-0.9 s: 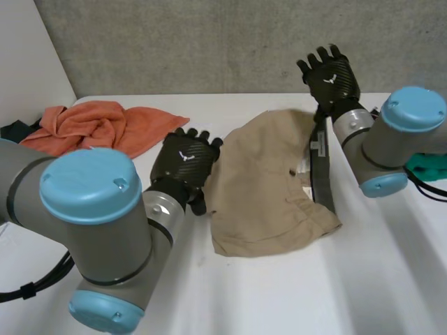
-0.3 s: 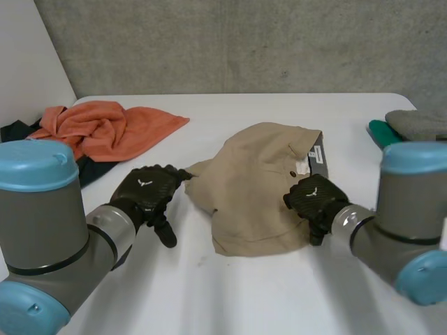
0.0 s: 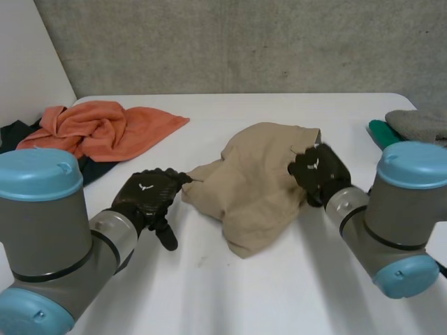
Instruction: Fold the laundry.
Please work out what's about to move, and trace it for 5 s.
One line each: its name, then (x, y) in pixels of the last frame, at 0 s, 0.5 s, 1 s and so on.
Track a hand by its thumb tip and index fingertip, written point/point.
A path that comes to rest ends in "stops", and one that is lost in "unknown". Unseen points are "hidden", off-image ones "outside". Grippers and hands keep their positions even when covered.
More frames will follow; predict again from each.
khaki shorts: (256, 184) (250, 183) (264, 192) (236, 212) (226, 219) (228, 216) (233, 178) (239, 116) (236, 121) (227, 172) (222, 202)
left black robot hand: (172, 247)/(190, 179) (213, 268)/(218, 206) (237, 222)/(236, 207) (176, 204)/(179, 180) (138, 241)/(148, 208) (136, 258)/(148, 234) (135, 180)/(144, 166) (123, 65)/(131, 54) (121, 90)/(131, 76) (125, 208)/(140, 188) (128, 279)/(145, 255)
right black robot hand: (309, 200)/(295, 178) (280, 158)/(257, 126) (264, 151)/(244, 115) (283, 201)/(266, 173) (294, 227)/(277, 202) (295, 231)/(278, 205) (304, 171)/(290, 146) (321, 72)/(311, 49) (324, 90)/(310, 70) (318, 186)/(296, 169) (314, 244)/(287, 229)

